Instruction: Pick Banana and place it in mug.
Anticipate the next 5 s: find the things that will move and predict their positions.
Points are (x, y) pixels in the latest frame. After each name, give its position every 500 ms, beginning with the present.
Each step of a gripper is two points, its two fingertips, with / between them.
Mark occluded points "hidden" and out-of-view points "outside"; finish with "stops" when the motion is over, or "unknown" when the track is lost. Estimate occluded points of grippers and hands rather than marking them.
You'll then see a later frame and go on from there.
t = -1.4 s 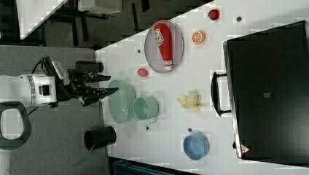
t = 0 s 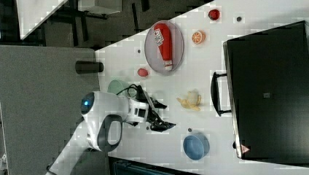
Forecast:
peeled toy banana: (191, 101) (191, 101) (191, 99) (190, 96) (181, 100) (154, 102) (137, 108) (122, 115) (121, 116) (134, 111) (142, 109)
black robot gripper: (167, 106)/(176, 125) (172, 96)/(183, 112) (176, 93)/(186, 105) (181, 94)/(188, 102) (175, 99)/(181, 106) (146, 101)/(153, 109) (129, 107)/(136, 115) (116, 114)/(122, 121) (116, 116)/(121, 122) (129, 109)/(134, 116) (128, 105)/(135, 117)

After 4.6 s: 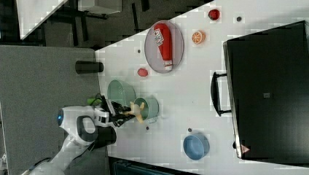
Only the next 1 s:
peeled toy banana: (136, 111) (143, 109) (146, 108)
black robot gripper: (131, 109)/(136, 116) (128, 105)/(135, 117) (124, 103)/(131, 119)

